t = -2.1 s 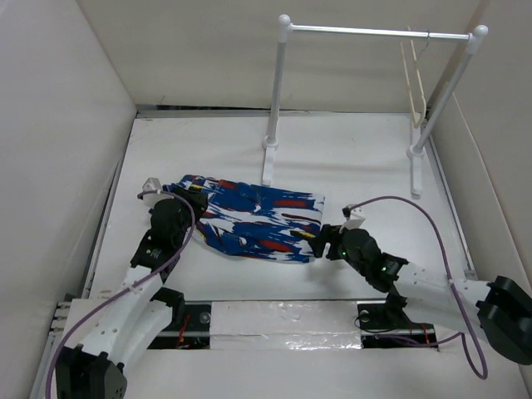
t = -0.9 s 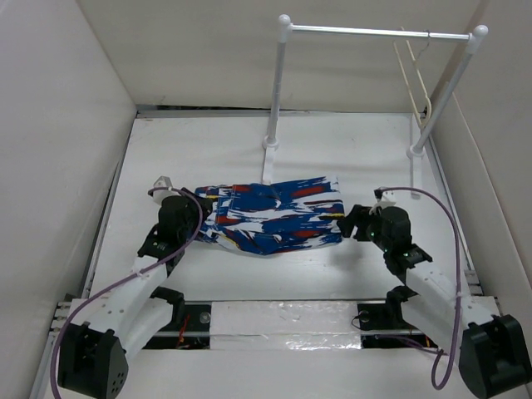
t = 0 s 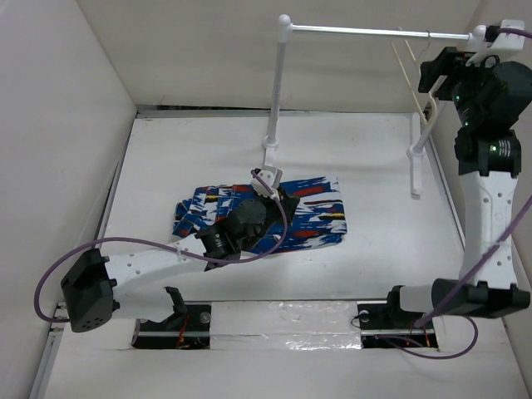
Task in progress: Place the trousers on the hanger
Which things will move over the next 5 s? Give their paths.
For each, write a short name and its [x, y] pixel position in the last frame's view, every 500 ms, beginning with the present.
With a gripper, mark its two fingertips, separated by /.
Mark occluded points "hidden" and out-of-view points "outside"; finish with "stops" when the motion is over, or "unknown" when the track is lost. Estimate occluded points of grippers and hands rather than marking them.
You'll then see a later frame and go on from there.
cream clothes hanger: [416, 78] [413, 78] [412, 75] [414, 71] [387, 126] [367, 164] [356, 182] [354, 189] [356, 192] [352, 200] [341, 210]
robot's left gripper: [296, 196]/[297, 197] [292, 199]/[295, 201] [290, 200]/[293, 201] [289, 200]/[296, 202] [293, 202]/[301, 204] [337, 203]/[344, 205] [356, 200]/[366, 201] [361, 200]/[368, 200] [362, 200]/[362, 200] [346, 215]/[346, 215] [335, 224]/[335, 224]
robot's right gripper: [424, 62]/[455, 64] [418, 93]/[440, 97] [404, 102]/[406, 102] [417, 97]/[419, 98] [398, 149]/[400, 150] [370, 205]/[371, 205] [364, 211]/[365, 211] [363, 213]/[365, 213] [355, 212]/[372, 213] [364, 210]/[366, 210] [350, 215]/[351, 215]

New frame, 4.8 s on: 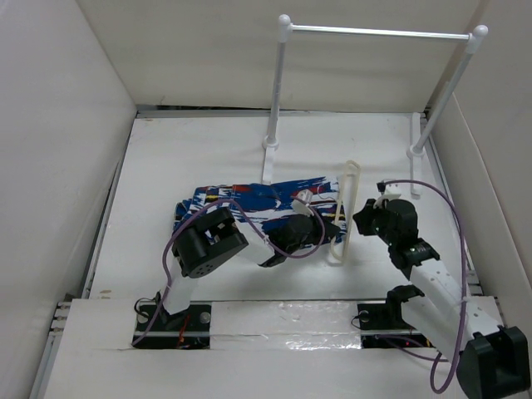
blue patterned trousers: [263, 215] [263, 215] [263, 215] [264, 215] [269, 214] [275, 214] [280, 213] [286, 211] [297, 209] [302, 209] [302, 216]
cream clothes hanger: [343, 211] [337, 208] [337, 208] [337, 207] [337, 205] [340, 205] [345, 204] [340, 200] [313, 210] [299, 213] [292, 215]
robot's left gripper: [337, 227]/[337, 227] [333, 223]/[333, 223] [333, 224]/[333, 224] [333, 224]/[333, 224] [326, 223]/[326, 223] [332, 224]/[332, 224] [343, 224]/[343, 224] [342, 222]/[342, 222] [310, 228]/[310, 228] [290, 230]/[290, 230] [289, 230]/[289, 230]
robot's right gripper: [354, 214]/[355, 214] [339, 211]/[347, 211] [338, 204]/[344, 204] [336, 205]/[336, 205] [352, 204]/[352, 204] [353, 203]/[353, 203] [350, 199]/[350, 199] [355, 188]/[355, 188] [373, 187]/[373, 187] [386, 193]/[386, 193] [388, 194]/[388, 194]

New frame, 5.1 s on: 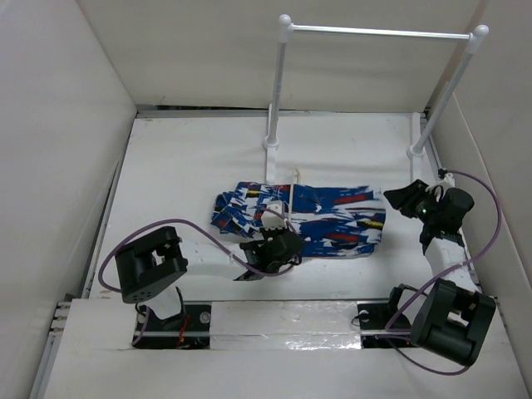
blue patterned trousers: [301, 219] [296, 227] [298, 232] [299, 231] [303, 225] [330, 187] [352, 147] [348, 115] [355, 96] [362, 95] [369, 99]
cream clothes hanger: [292, 215] [290, 214] [296, 215] [300, 213] [303, 204] [332, 164] [356, 125] [359, 98] [368, 73] [372, 72] [377, 77]
robot's left gripper: [289, 232]/[289, 232] [286, 226]/[286, 226] [290, 233]/[290, 233] [292, 233]/[292, 233] [295, 230]/[295, 230] [300, 202]/[316, 205] [280, 212]/[295, 215] [279, 237]/[293, 238] [275, 245]/[288, 246] [272, 245]/[285, 246] [267, 244]/[280, 244]
robot's right gripper: [384, 190]/[391, 194] [323, 194]/[324, 193] [293, 217]/[304, 214] [290, 217]/[298, 216] [292, 212]/[295, 212] [325, 173]/[326, 174] [351, 116]/[352, 118] [355, 88]/[355, 89] [366, 62]/[366, 65] [371, 57]/[372, 60] [377, 65]/[377, 67]

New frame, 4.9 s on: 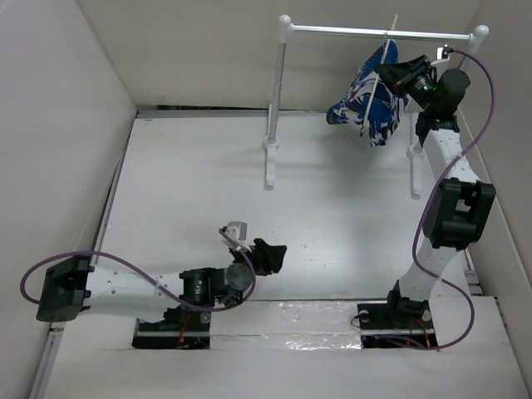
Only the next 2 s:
blue patterned trousers: [369, 97] [367, 105] [368, 106] [371, 103] [364, 110]
robot's left gripper: [269, 244]/[282, 245] [258, 241]/[271, 240] [242, 232]/[260, 230] [243, 230]/[262, 228] unknown
robot's right gripper: [377, 63]/[377, 66] [381, 62]/[382, 73] [390, 83]/[391, 88] [327, 180]/[325, 178] unknown

